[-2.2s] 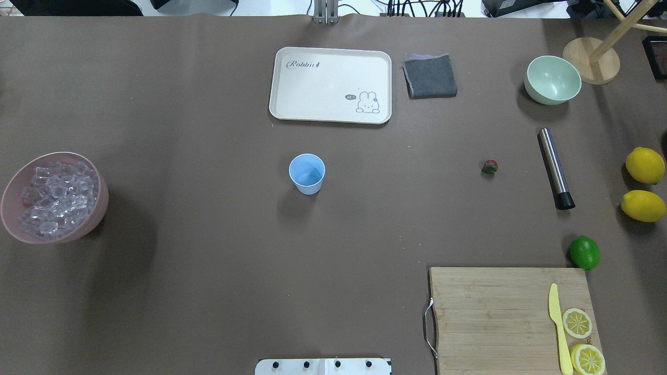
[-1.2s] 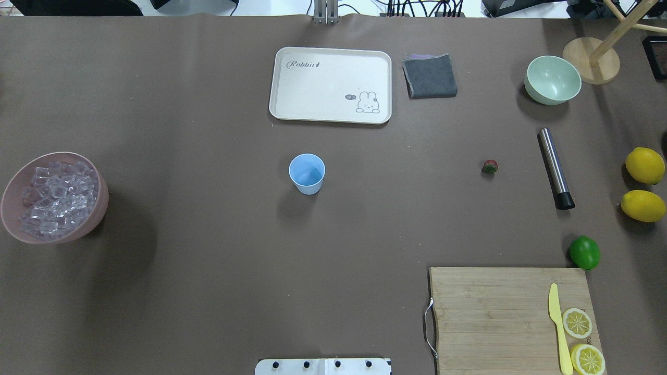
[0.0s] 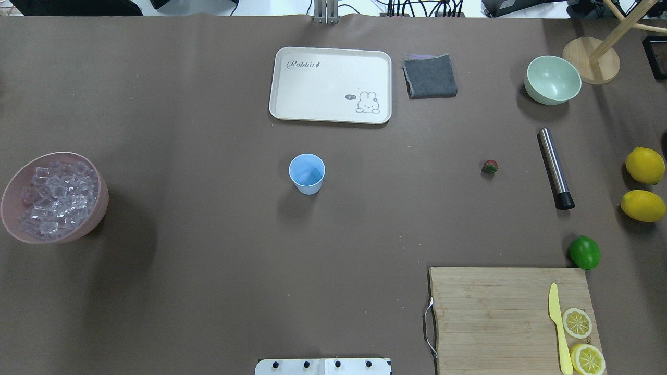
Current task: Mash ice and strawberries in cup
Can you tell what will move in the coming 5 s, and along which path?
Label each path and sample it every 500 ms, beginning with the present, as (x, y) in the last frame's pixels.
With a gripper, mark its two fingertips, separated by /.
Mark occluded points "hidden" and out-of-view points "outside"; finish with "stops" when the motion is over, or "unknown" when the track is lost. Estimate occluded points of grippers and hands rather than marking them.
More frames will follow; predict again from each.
robot's left gripper: outside outside outside outside outside outside outside outside outside outside/(22, 148) (51, 154)/(77, 174)

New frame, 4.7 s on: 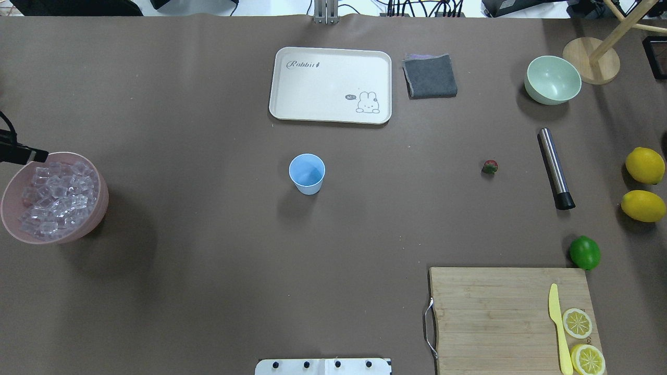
robot's left gripper: (17, 139)/(46, 157) (65, 160)/(89, 182) (61, 168)/(79, 195) (64, 174)/(79, 199) (72, 177)/(85, 199) (71, 179)/(85, 201) (68, 181)/(81, 203) (67, 182)/(81, 204) (70, 186)/(84, 209) (70, 188)/(83, 210) (75, 192)/(83, 206)

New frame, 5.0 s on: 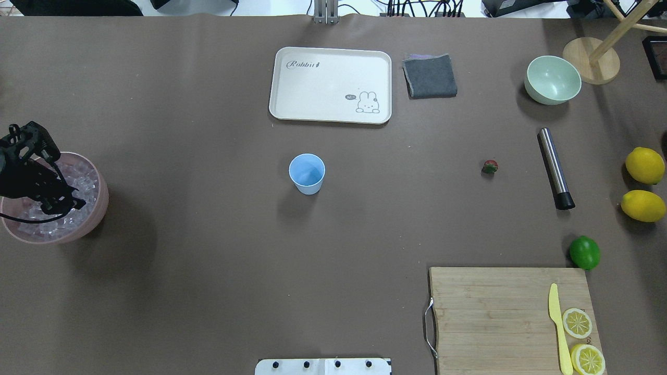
clear ice cube: (81, 203) (80, 201) (112, 165) (147, 124) (202, 111) (285, 136) (324, 153) (318, 164) (312, 173) (307, 176) (304, 178)
robot's left gripper: (74, 191)/(83, 207) (77, 195)/(82, 203) (60, 180)/(65, 188) (91, 129)/(98, 135) (229, 105)/(239, 108) (317, 140)/(327, 143) (309, 149)/(319, 152) (305, 161)/(315, 164) (300, 162)/(320, 169) (244, 143)/(278, 155) (105, 124)/(140, 137)

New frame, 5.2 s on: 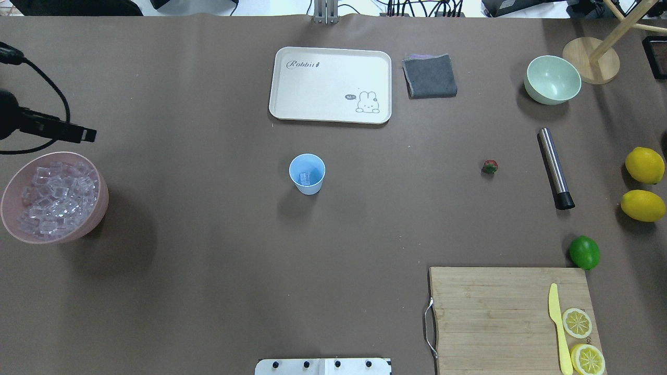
robot's left gripper: (57, 124)/(94, 136) outside/(30, 140) outside/(39, 163) (22, 169)/(60, 184) (34, 180)/(69, 196) (35, 186)/(70, 202) (38, 189)/(71, 204) (45, 193)/(76, 208) (47, 195)/(78, 211) stops

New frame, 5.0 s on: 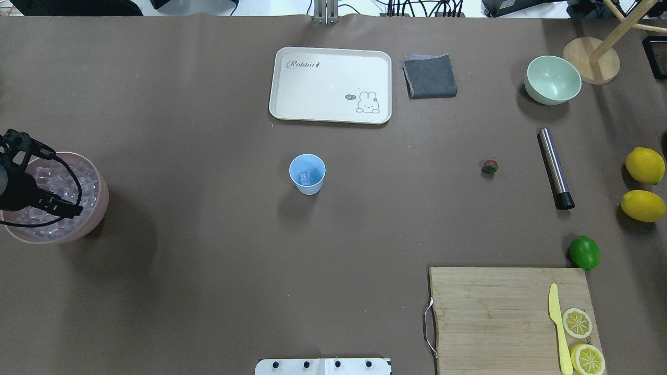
clear ice cube: (77, 213) (77, 213) (76, 210) (71, 208) (46, 176) (68, 116) (186, 103) (274, 126) (318, 157) (319, 166) (315, 175)
robot's left gripper: (51, 197)/(80, 211) (56, 200)/(81, 212) (64, 204)/(76, 211) (62, 205)/(71, 210) (34, 175)/(44, 179) (57, 118)/(67, 119) (180, 108)/(190, 106) (263, 137)/(275, 135) (300, 165)/(311, 164) (301, 171)/(311, 170) (297, 171)/(315, 170)

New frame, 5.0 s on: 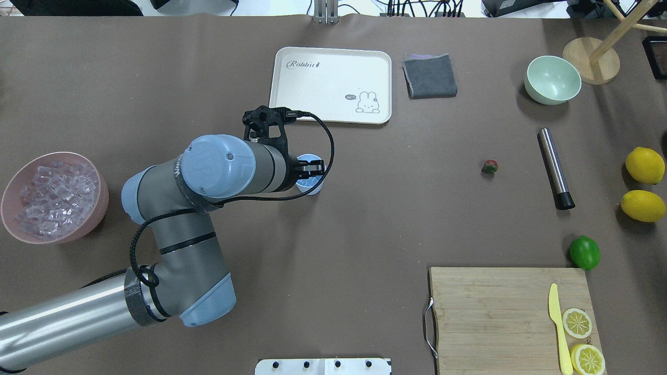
robot's left gripper: (298, 171)/(314, 170) (274, 161)/(313, 158) (153, 140)/(196, 140) (33, 158)/(81, 159) outside/(38, 183) (12, 204)/(59, 202) (27, 217)/(64, 216) (35, 222)/(66, 223) (35, 224)/(61, 225) (36, 225)/(56, 226) (41, 221)/(55, 222)

